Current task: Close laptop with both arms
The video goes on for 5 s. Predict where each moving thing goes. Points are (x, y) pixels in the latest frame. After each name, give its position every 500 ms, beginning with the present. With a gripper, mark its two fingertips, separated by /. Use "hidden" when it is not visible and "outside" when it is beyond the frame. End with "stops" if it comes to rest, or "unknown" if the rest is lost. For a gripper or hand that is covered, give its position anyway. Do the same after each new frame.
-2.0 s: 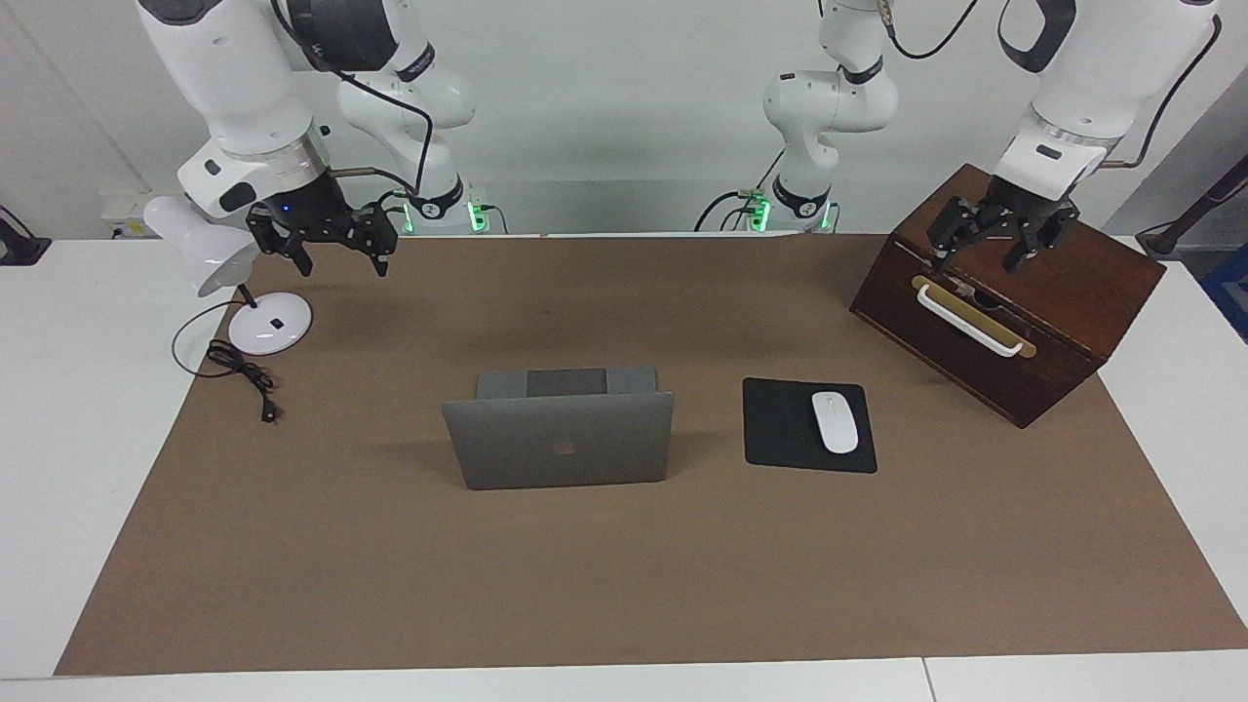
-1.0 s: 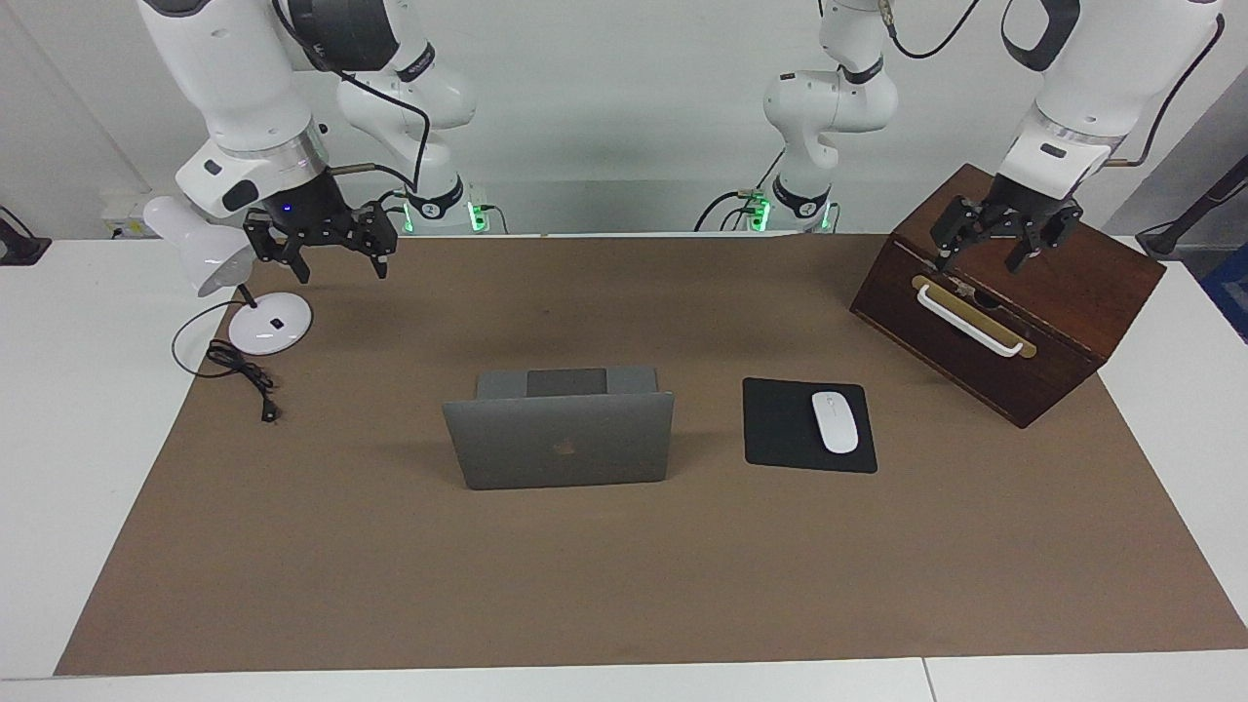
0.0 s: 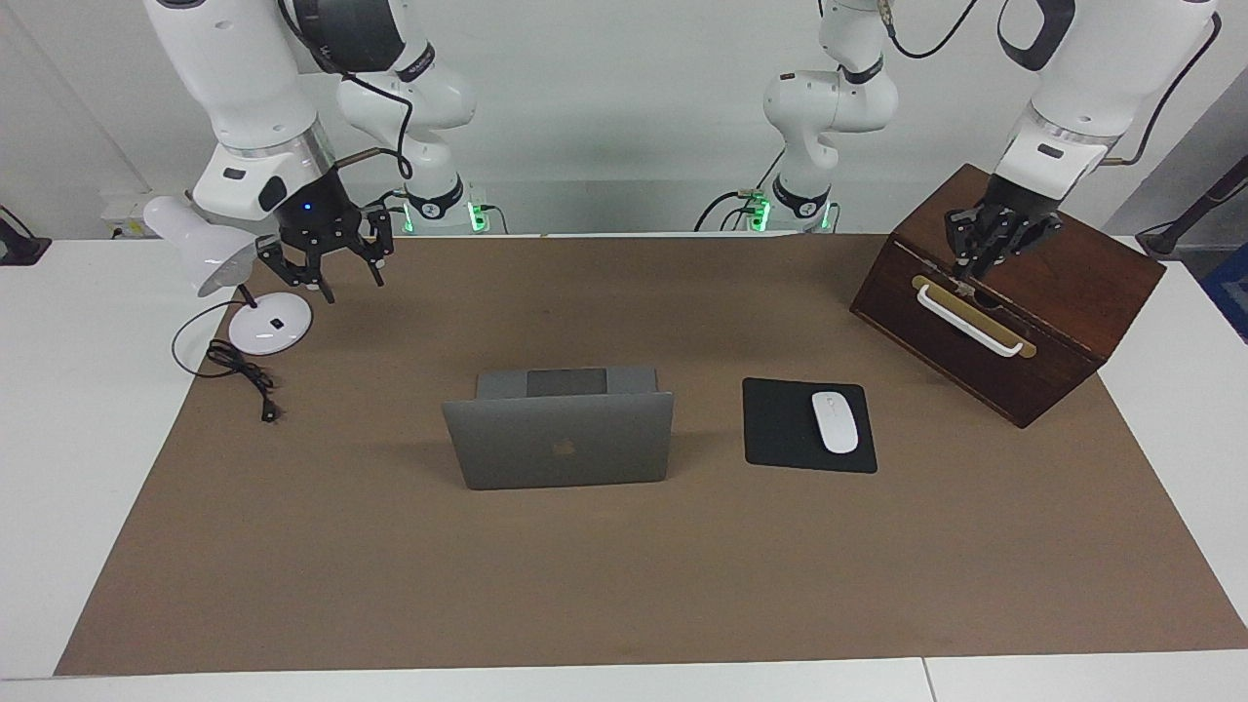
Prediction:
robot's left gripper: (960, 273)/(980, 273) (963, 277)/(964, 277) (969, 286)/(970, 286) (947, 299)/(948, 299) (881, 314)/(882, 314) (804, 308)/(804, 308) (732, 297)/(733, 297) (697, 305)/(697, 305) (664, 333)/(665, 333) (651, 345)/(652, 345) (645, 361)/(645, 361)
robot's right gripper: (332, 298)/(377, 282) (335, 320)/(375, 296) (377, 335)/(404, 317) (400, 352)/(401, 352) (422, 374)/(423, 374) (471, 413)/(472, 412) (497, 434)/(498, 434) (508, 444)/(509, 444) (523, 447)/(523, 447) stops

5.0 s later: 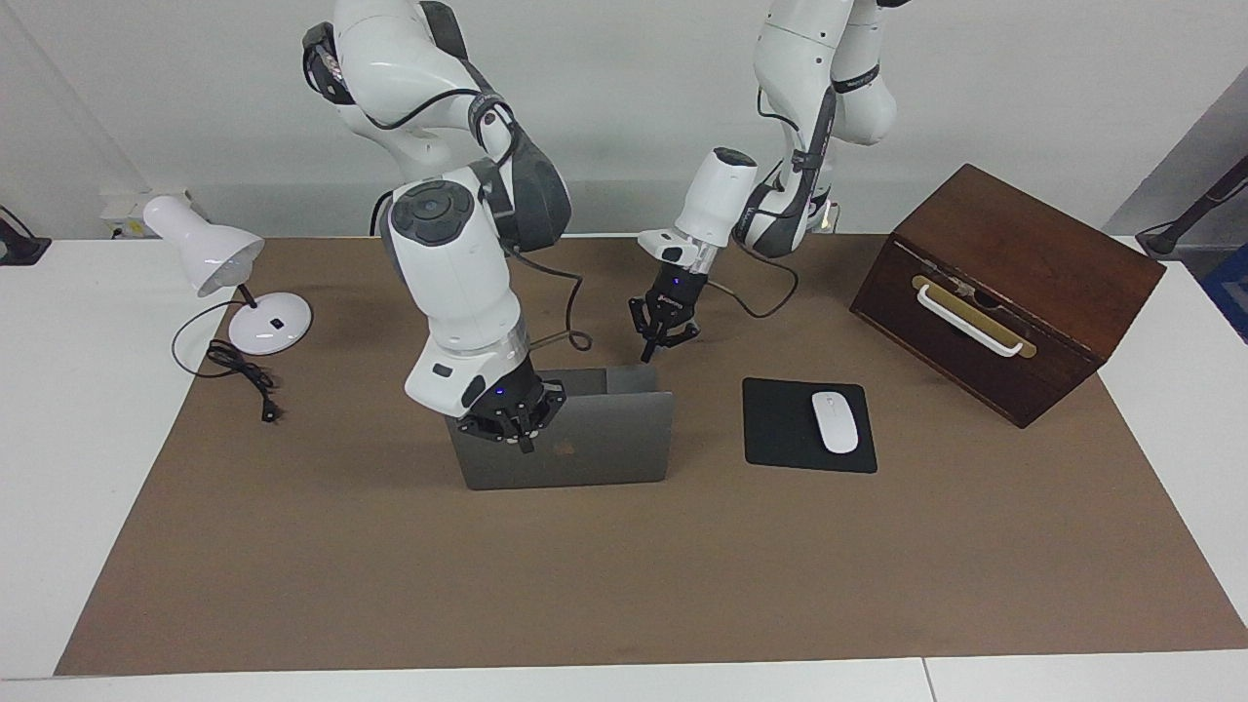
robot's right gripper: (526, 448)/(526, 448) (527, 449)/(527, 449) (528, 448)/(529, 448) (538, 445)/(539, 445) (538, 444)/(539, 443) (542, 429)/(542, 429) stops

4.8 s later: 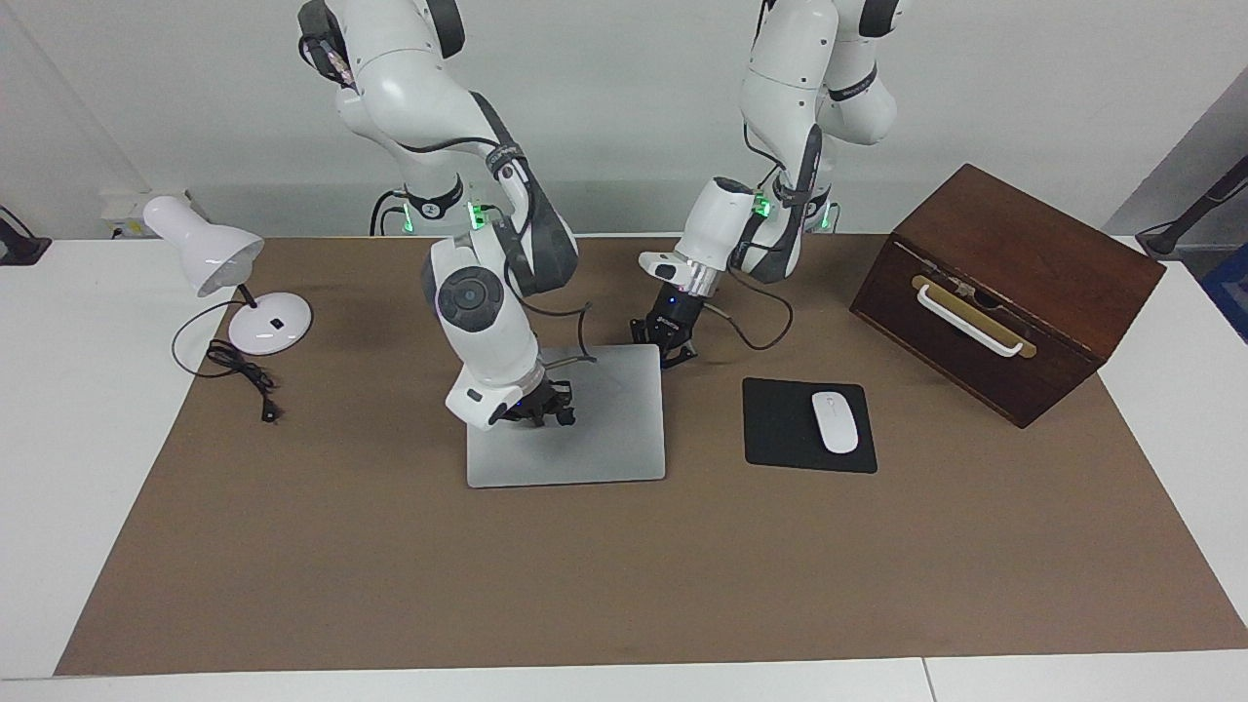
robot's left gripper: (643, 384)/(644, 384) (643, 384)/(644, 384) (643, 384)/(644, 384) (643, 384)/(644, 384) (643, 384)/(644, 384) (643, 384)/(644, 384) (643, 384)/(644, 384) (644, 383)/(645, 383) (651, 369)/(652, 369) (659, 345)/(659, 345) (685, 323)/(685, 323)
robot's right gripper: (539, 422)/(540, 422) (541, 425)/(541, 425) (542, 426)/(543, 426) (543, 427)/(544, 426) (542, 414)/(542, 414) (538, 395)/(539, 395) (522, 361)/(523, 361) (494, 330)/(517, 327) (455, 311)/(521, 303) (432, 299)/(499, 293) (411, 272)/(480, 266)

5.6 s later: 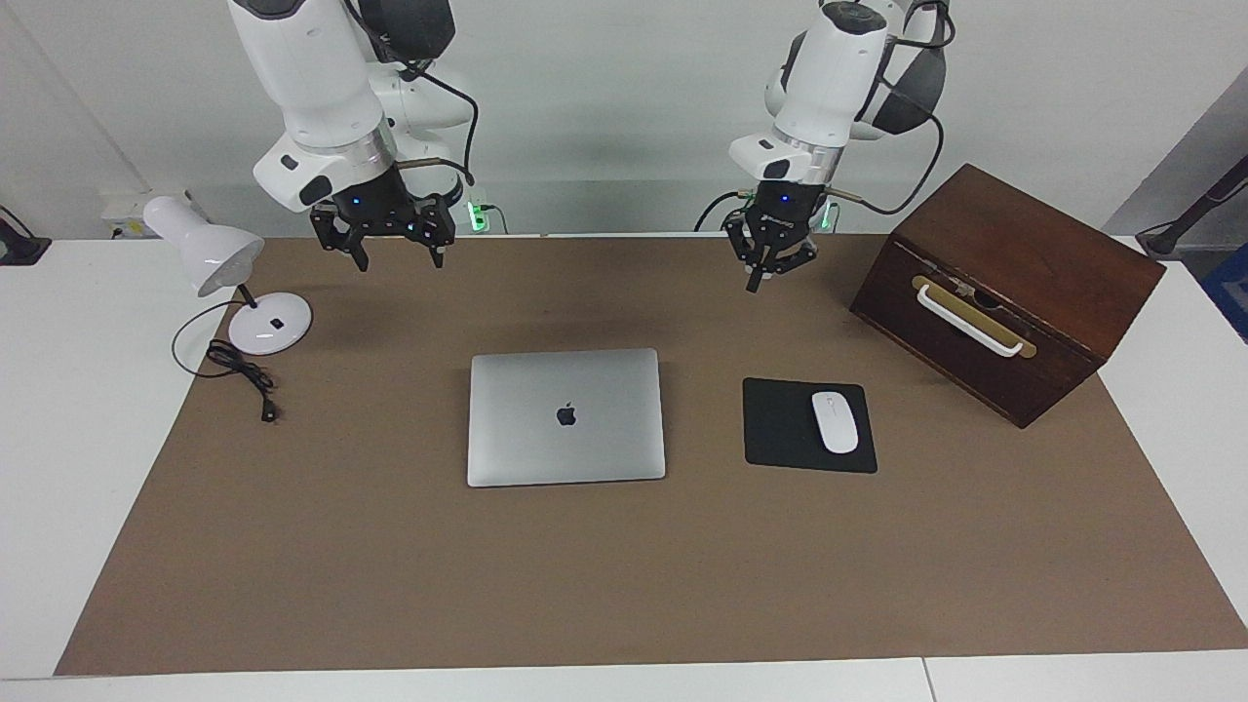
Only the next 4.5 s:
robot's left gripper: (753, 289)/(754, 289) (841, 280)/(842, 280) (926, 269)/(927, 269) (943, 260)/(986, 266) (956, 249)/(1023, 256) (965, 247)/(1033, 253) (953, 273)/(1019, 278) (960, 269)/(1027, 270) (955, 261)/(1019, 260) (956, 261)/(1020, 260)
robot's right gripper: (368, 266)/(437, 263) (354, 274)/(424, 273) (330, 285)/(400, 283) (315, 285)/(386, 285) (295, 274)/(367, 274) (299, 273)/(371, 273) (315, 272)/(385, 269) stops

